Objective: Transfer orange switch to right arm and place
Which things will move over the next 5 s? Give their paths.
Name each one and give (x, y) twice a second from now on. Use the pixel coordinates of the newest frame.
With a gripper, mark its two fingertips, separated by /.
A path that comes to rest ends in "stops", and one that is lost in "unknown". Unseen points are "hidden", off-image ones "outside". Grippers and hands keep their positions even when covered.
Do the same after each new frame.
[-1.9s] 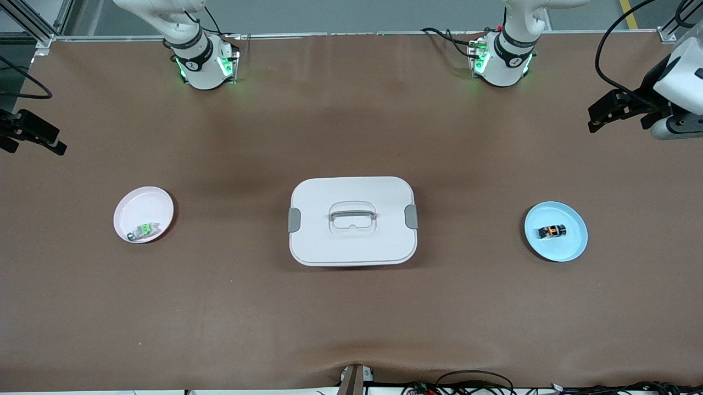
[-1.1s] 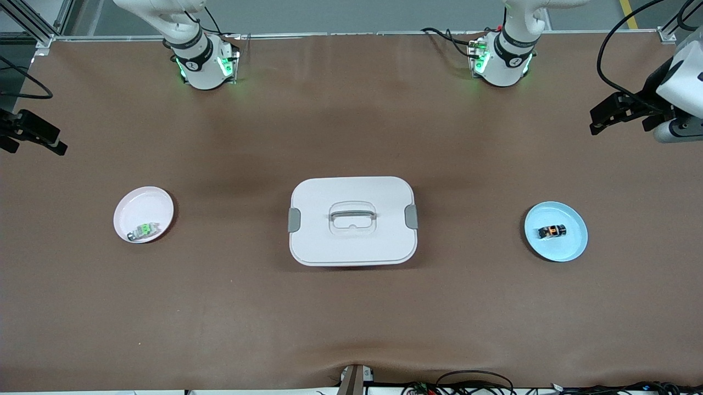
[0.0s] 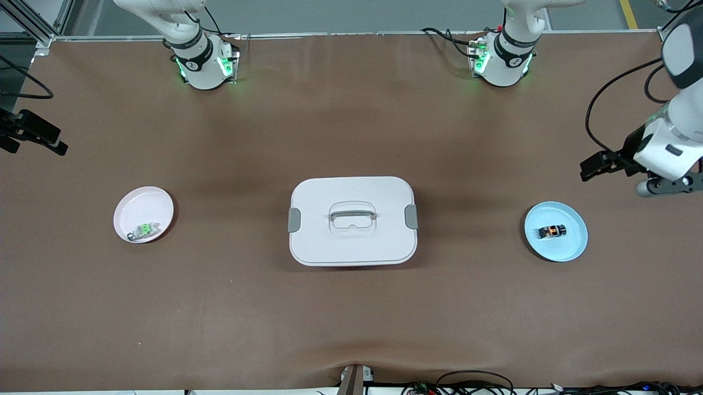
orange and black switch: (552, 232) (552, 232) (552, 232) (552, 232) (552, 232) (552, 232) (552, 232) (554, 232) (556, 231) (551, 227) (540, 225)
robot's left gripper: (584, 179)/(624, 174) (564, 206)/(600, 202) (557, 228)/(590, 225) (548, 234)/(579, 232) (545, 234)/(575, 232) (543, 234)/(572, 232) (541, 234)/(568, 232) (542, 236)/(564, 234) (552, 238)/(575, 236) (543, 232)/(567, 231) (531, 230)/(555, 228)
robot's right gripper: (19, 149)/(64, 151) (19, 149)/(64, 151) (20, 149)/(65, 151) (20, 149)/(65, 151) (20, 149)/(65, 151) (20, 149)/(65, 151) (20, 149)/(65, 151) (20, 149)/(65, 151) (21, 149)/(65, 151) (22, 150)/(66, 152) (44, 155)/(88, 155)

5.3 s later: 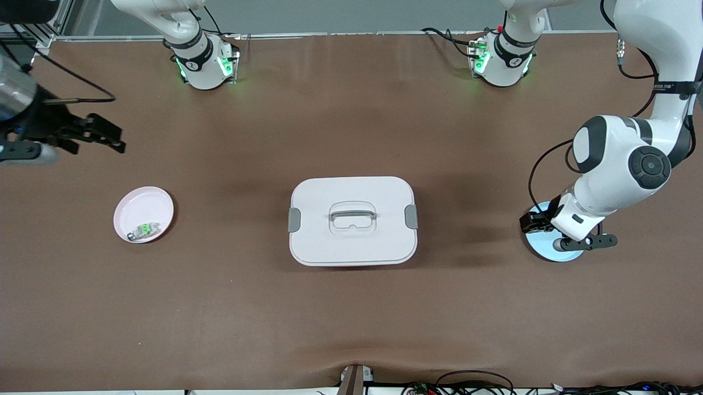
orange and black switch: (533, 225) (531, 225) (531, 225) (533, 224) (538, 223) (531, 217) (499, 203) (440, 182) (387, 163) (357, 153) (338, 146)
robot's left gripper: (524, 229)/(548, 227) (521, 229)/(545, 227) (522, 230)/(545, 227) (523, 228)/(547, 225) (526, 228)/(550, 226) (534, 222)/(560, 219) (495, 210)/(520, 204) (432, 186)/(456, 177) (379, 169)/(400, 153) (349, 161)/(366, 141) (331, 156)/(346, 134)
robot's right gripper: (81, 150)/(124, 149) (161, 137)/(200, 138) (207, 145)/(241, 147) (237, 142)/(269, 145) (245, 144)/(276, 147) (247, 144)/(278, 146) (247, 144)/(278, 147) (262, 140)/(291, 143) (298, 134)/(323, 134) (311, 135)/(332, 135) (318, 133)/(339, 131)

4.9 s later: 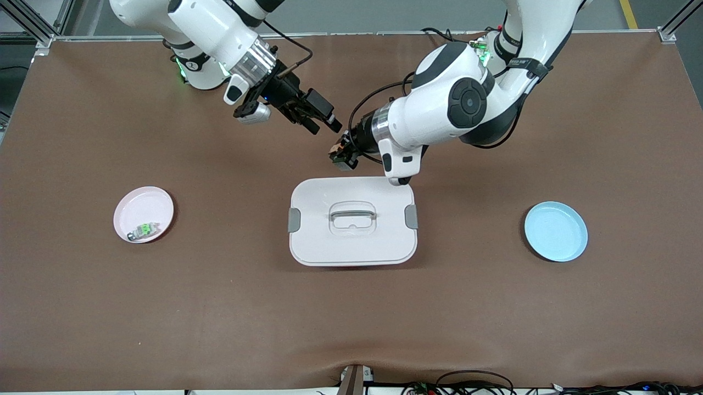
orange and black switch: (339, 147) (333, 144) (329, 140) (326, 138) (326, 138) (326, 138) (326, 139) (325, 142) (316, 143) (297, 144) (255, 151)
robot's left gripper: (333, 157)/(348, 135) (327, 153)/(341, 131) (324, 151)/(338, 129) (321, 149)/(336, 127) (321, 149)/(335, 127) (321, 149)/(335, 127) (321, 149)/(335, 127) (319, 155)/(338, 125) (349, 181)/(368, 152) (401, 201)/(426, 176) (469, 209)/(503, 190)
robot's right gripper: (318, 132)/(339, 131) (319, 137)/(340, 137) (321, 141)/(342, 141) (323, 142)/(342, 143) (331, 144)/(340, 145) (331, 144)/(340, 145) (331, 145)/(340, 145) (330, 147)/(339, 147) (327, 144)/(336, 145) (300, 138)/(312, 139) (252, 149)/(267, 144)

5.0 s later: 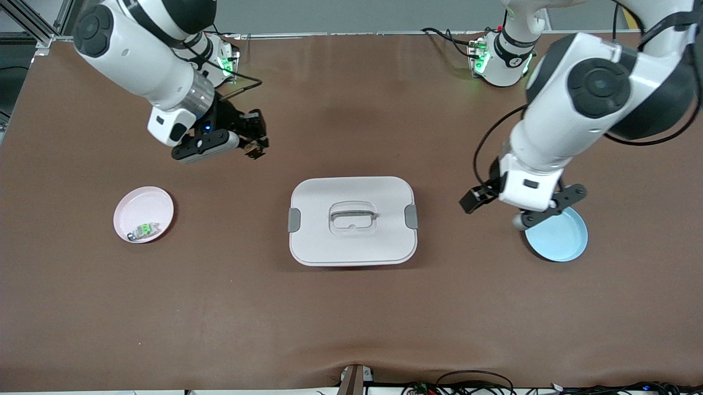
orange and black switch: (255, 151) (181, 171) (125, 189) (101, 202) (97, 209) (111, 207) (124, 201) (131, 200) (138, 200) (144, 200) (145, 201)
robot's left gripper: (469, 209)/(503, 190) (540, 201)/(581, 189) (580, 163)/(631, 158) (604, 133)/(655, 130) (600, 128)/(651, 125) (591, 123)/(640, 122) (590, 122)/(639, 120) (591, 121)/(640, 119) (590, 121)/(639, 120) (587, 126)/(636, 125) (585, 126)/(633, 125)
robot's right gripper: (252, 149)/(267, 144) (177, 172)/(191, 163) (115, 192)/(127, 179) (98, 208)/(108, 195) (92, 219)/(100, 206) (109, 214)/(115, 202) (123, 205)/(128, 193) (129, 203)/(134, 192) (137, 207)/(142, 196) (143, 208)/(147, 197) (144, 207)/(148, 197)

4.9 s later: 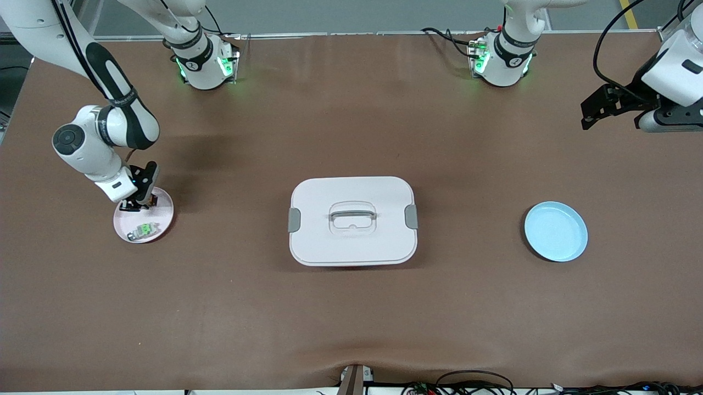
robot's right gripper: (144, 207)/(148, 197) (144, 207)/(149, 196) (138, 216)/(147, 191) (123, 220)/(144, 198) (118, 217)/(148, 208) (108, 224)/(140, 224) (102, 231)/(136, 230) (91, 234)/(127, 234) (84, 219)/(120, 222) (70, 188)/(109, 193) (41, 165)/(85, 166)

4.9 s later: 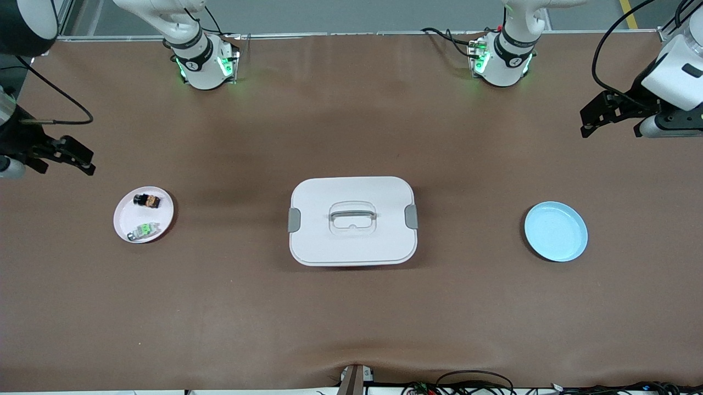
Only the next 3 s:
robot's right gripper: (48, 170)/(92, 173) (29, 154)/(74, 156) (11, 150)/(59, 150) (3, 142)/(53, 143) (7, 137)/(56, 138) stops

